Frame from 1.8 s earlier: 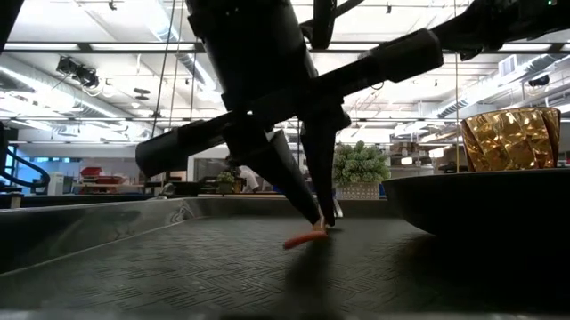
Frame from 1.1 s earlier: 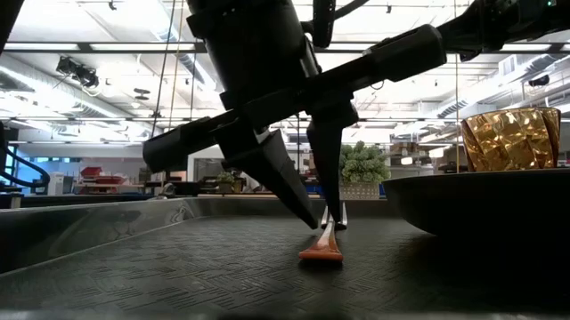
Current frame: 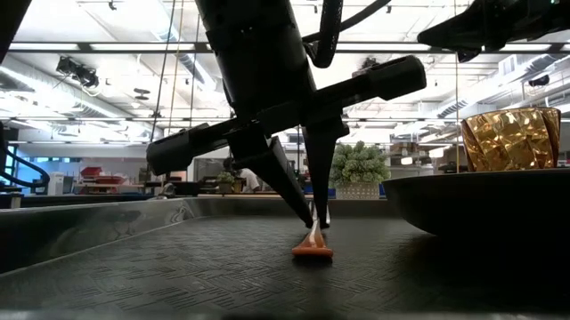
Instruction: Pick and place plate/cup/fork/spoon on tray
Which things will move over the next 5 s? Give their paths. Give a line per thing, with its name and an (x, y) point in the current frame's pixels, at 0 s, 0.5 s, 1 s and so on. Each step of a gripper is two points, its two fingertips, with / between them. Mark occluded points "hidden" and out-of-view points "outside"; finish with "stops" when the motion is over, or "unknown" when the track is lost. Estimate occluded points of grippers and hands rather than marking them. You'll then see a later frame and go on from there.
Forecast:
fork with reddish-brown handle: (315, 236) (299, 235) (298, 235) (298, 235) (307, 235) (318, 235) (321, 236) (321, 236) (323, 236) (327, 236) (330, 236)
robot's left gripper: (313, 223)/(322, 220) (300, 223)/(312, 219) (286, 172)/(309, 168) (284, 211)/(298, 211) (289, 220)/(298, 220) (301, 229)/(310, 229) (298, 222)/(307, 222) (286, 220)/(294, 221) (302, 215)/(308, 216) (301, 245)/(307, 248) (317, 237)/(324, 240)

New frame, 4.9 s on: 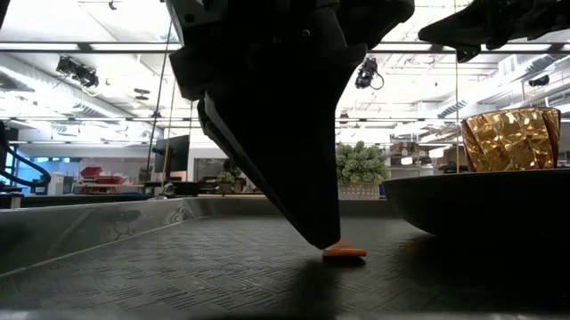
spoon with beige handle: (155, 196) (155, 196) (155, 196) (155, 196) (155, 196) (155, 196) (155, 196) (152, 198) (148, 199) (150, 194) (177, 163)
robot's left gripper: (321, 237)/(328, 240) (249, 179)/(254, 180) (200, 149)/(200, 150) (177, 161)/(177, 162) (128, 185)/(129, 185) (105, 199)/(125, 202) (130, 201)/(152, 204) (131, 214)/(146, 215) (138, 216)/(143, 216) (161, 204)/(166, 203) (204, 181)/(209, 178)

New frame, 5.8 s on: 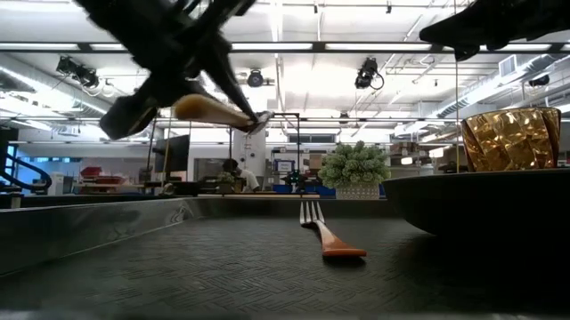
spoon with beige handle: (222, 115) (217, 149) (215, 176) (218, 193) (220, 210) (224, 216) (228, 230) (231, 238) stops
robot's left gripper: (251, 128)/(257, 122) (259, 147)/(268, 142) (253, 187)/(263, 184) (256, 205)/(265, 202) (245, 213)/(256, 210) (240, 230)/(261, 224) (232, 229)/(271, 219) (237, 189)/(287, 173) (295, 116)/(322, 107) (388, 38)/(401, 26) (381, 57)/(381, 58)
robot's right gripper: (421, 36)/(421, 36) (427, 30)/(427, 30) (425, 33)/(425, 33) (424, 34)/(424, 34) (425, 35)/(425, 35) (426, 34)/(426, 34) (428, 29)/(428, 29) (428, 28)/(428, 28) (443, 6)/(443, 7) outside (473, 11)/(473, 11)

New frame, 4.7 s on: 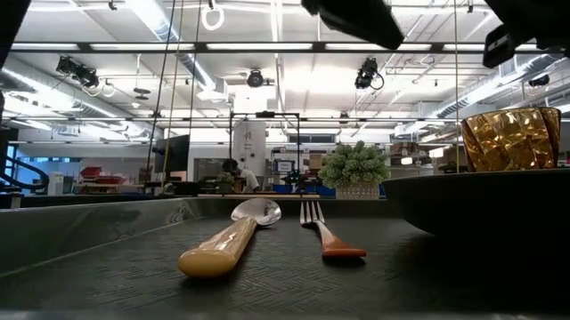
robot's left gripper: (397, 45)/(401, 40) (362, 41)/(361, 40) (283, 32)/(282, 31) outside outside outside (42, 4)/(39, 3) (42, 10)/(39, 8) stops
robot's right gripper: outside (469, 10)/(469, 10) (462, 21)/(462, 21) (454, 39)/(454, 39) (451, 48)/(451, 49) stops

